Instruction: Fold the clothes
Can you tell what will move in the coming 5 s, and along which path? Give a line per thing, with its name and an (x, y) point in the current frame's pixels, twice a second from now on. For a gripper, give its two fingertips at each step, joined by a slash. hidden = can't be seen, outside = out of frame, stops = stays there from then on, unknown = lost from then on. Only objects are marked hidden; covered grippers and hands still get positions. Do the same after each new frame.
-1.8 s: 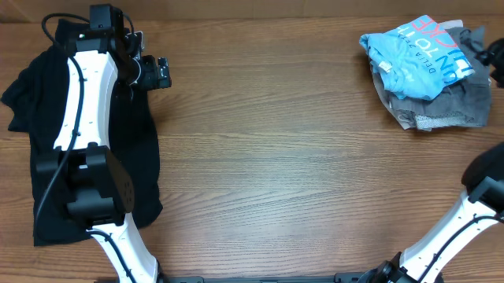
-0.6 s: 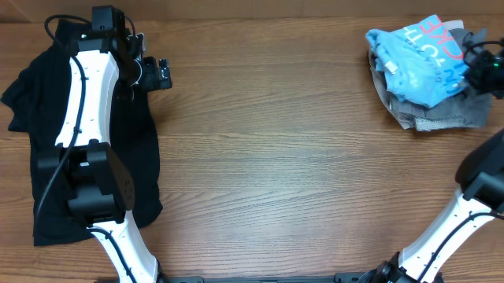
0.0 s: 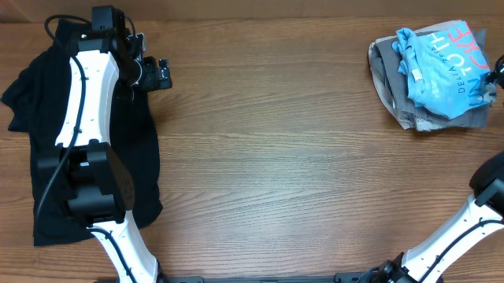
robot's right gripper: (484, 77)/outside (474, 47)/(491, 65) (420, 26)/(421, 26) (393, 50)/(393, 50) (413, 8)/(442, 21) (411, 20)/(449, 35) (410, 21)/(452, 33) (449, 44)/outside (382, 133)/(428, 130) (370, 154)/(409, 152) (364, 159)/(401, 158)

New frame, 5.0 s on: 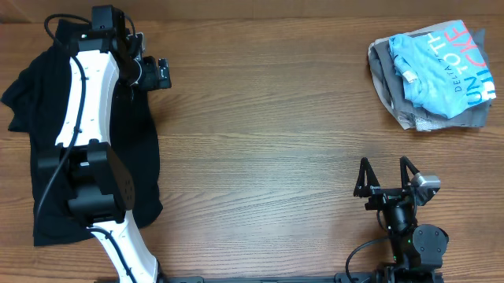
robot's left gripper: (135, 91)/(170, 83) (135, 91)/(170, 83) (137, 89)/(172, 82) (98, 57)/(151, 53) (57, 78)/(123, 74) (102, 103)/(157, 108) (126, 143)/(174, 150) (127, 151)/(174, 158) (136, 157)/(179, 162) (142, 165)/(182, 168) (142, 165)/(182, 168)

